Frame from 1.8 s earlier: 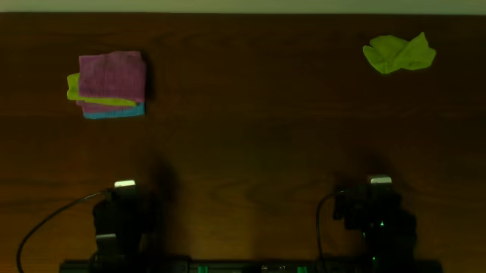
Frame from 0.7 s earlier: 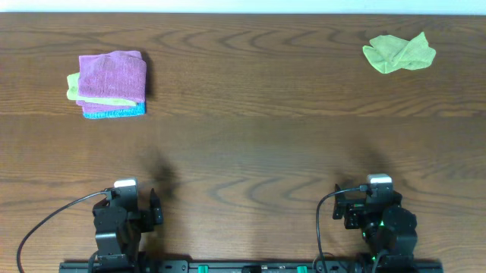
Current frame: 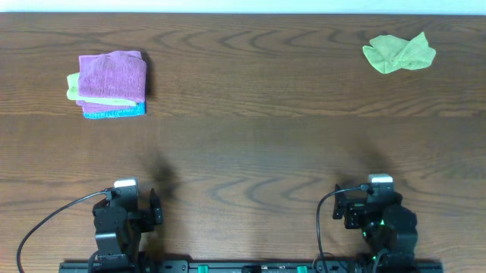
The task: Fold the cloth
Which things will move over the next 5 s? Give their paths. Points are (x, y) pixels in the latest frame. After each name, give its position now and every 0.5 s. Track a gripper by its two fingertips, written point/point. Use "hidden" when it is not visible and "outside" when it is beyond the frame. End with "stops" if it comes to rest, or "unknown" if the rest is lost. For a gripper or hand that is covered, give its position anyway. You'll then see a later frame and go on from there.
light green cloth: (399, 54) (399, 54) (399, 54) (399, 54) (399, 54) (399, 54) (398, 54) (393, 58) (384, 65) (376, 72) (352, 90)
robot's right gripper: (337, 187)/(376, 185) (370, 149)/(413, 159) (398, 83)/(439, 98) (416, 63)/(454, 80) (411, 42)/(440, 58) (402, 41)/(423, 58) (394, 51)/(412, 67) (397, 56)/(399, 58) (391, 60)/(391, 60) (402, 46)/(402, 46) (370, 99)/(370, 99)

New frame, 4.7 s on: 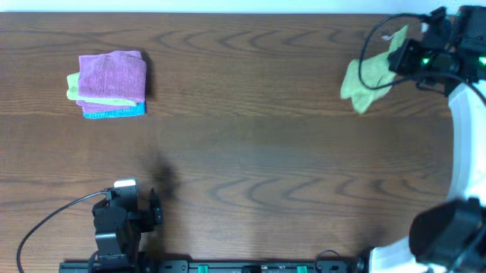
light green cloth: (372, 74) (339, 101) (305, 127) (293, 103) (288, 93) (288, 93) (288, 93) (288, 93) (288, 93) (286, 93) (298, 88)
robot's right gripper: (388, 58)/(388, 58) (354, 121)/(354, 121) (316, 94)/(316, 94) (287, 62)/(321, 56) (307, 78)/(346, 74) (323, 72)/(351, 78) (313, 72)/(332, 79) (312, 68)/(328, 76) (311, 65)/(325, 73) (312, 70)/(312, 70) (336, 50)/(336, 50)

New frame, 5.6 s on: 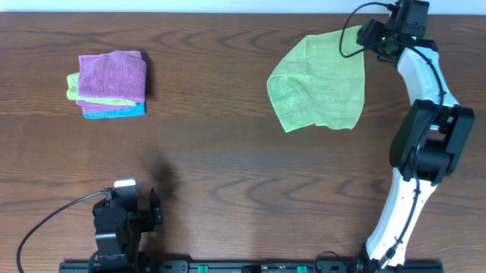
light green cloth: (320, 82) (327, 76) (330, 75) (329, 77) (326, 80) (323, 83) (323, 83) (323, 83) (323, 83) (325, 80) (327, 75)
robot's right gripper: (359, 32)/(378, 42) (368, 20)/(396, 33) (376, 19)/(409, 33) (374, 31)/(409, 42) (356, 48)/(389, 56) (348, 51)/(380, 56) (342, 50)/(370, 53) (333, 67)/(353, 72) (339, 68)/(344, 69) (350, 56)/(350, 56) (351, 29)/(376, 33)

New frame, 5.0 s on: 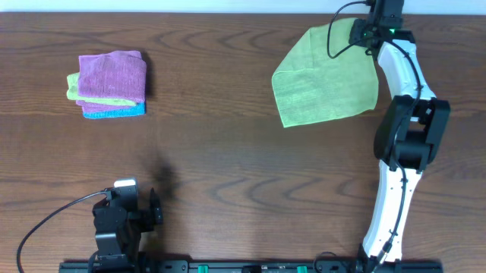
light green cloth: (327, 75) (327, 76) (327, 76) (327, 76) (327, 76) (327, 76) (327, 76) (327, 76) (326, 76) (328, 85) (333, 100)
robot's right gripper: (353, 29)/(373, 33) (351, 33)/(384, 38) (364, 49)/(398, 51) (377, 65)/(414, 78) (376, 77)/(401, 98) (366, 85)/(381, 100) (367, 83)/(380, 97) (369, 83)/(382, 98) (365, 89)/(373, 97) (359, 111)/(359, 111) (371, 135)/(371, 135)

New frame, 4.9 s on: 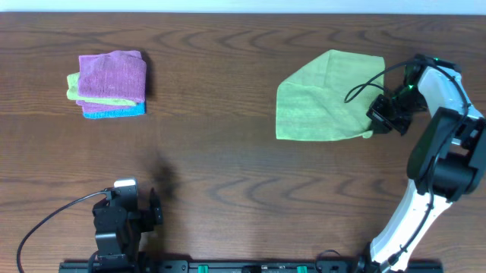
light green cloth: (332, 99) (337, 108) stops
robot's left gripper: (113, 196)/(152, 192) (114, 195)/(152, 191) (137, 176)/(172, 176) (145, 107)/(179, 105) (214, 75)/(239, 74) (258, 70)/(281, 65) (279, 84)/(300, 71) (295, 94)/(317, 80) (291, 88)/(314, 73) (294, 93)/(315, 76) (297, 92)/(318, 74)
robot's right gripper: (368, 133)/(368, 133) (367, 131)/(400, 150) (380, 112)/(414, 132) (377, 111)/(410, 131) (374, 108)/(406, 130) (370, 108)/(402, 128) (364, 107)/(397, 127) stops

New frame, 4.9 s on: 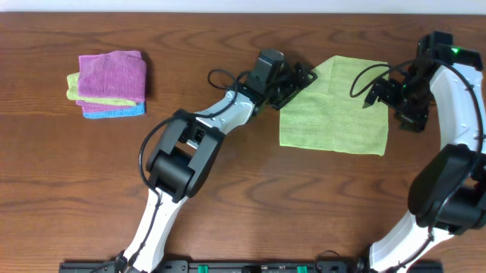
light green cloth: (337, 108) (336, 107) (332, 104) (311, 95) (293, 88) (290, 87) stops
robot's left gripper: (295, 93)/(316, 75) (300, 89)/(310, 79) (292, 74)/(293, 73) (263, 63)/(263, 63) (240, 62)/(244, 57) (230, 55)/(237, 44) (256, 53)/(270, 42) (244, 51)/(261, 41) (251, 68)/(268, 59) (259, 61)/(274, 53) (262, 54)/(262, 54)
robot's right gripper: (364, 106)/(397, 126) (364, 106)/(397, 126) (361, 115)/(392, 132) (338, 116)/(370, 128) (335, 115)/(367, 126) (334, 110)/(366, 122) (332, 108)/(363, 119) stops

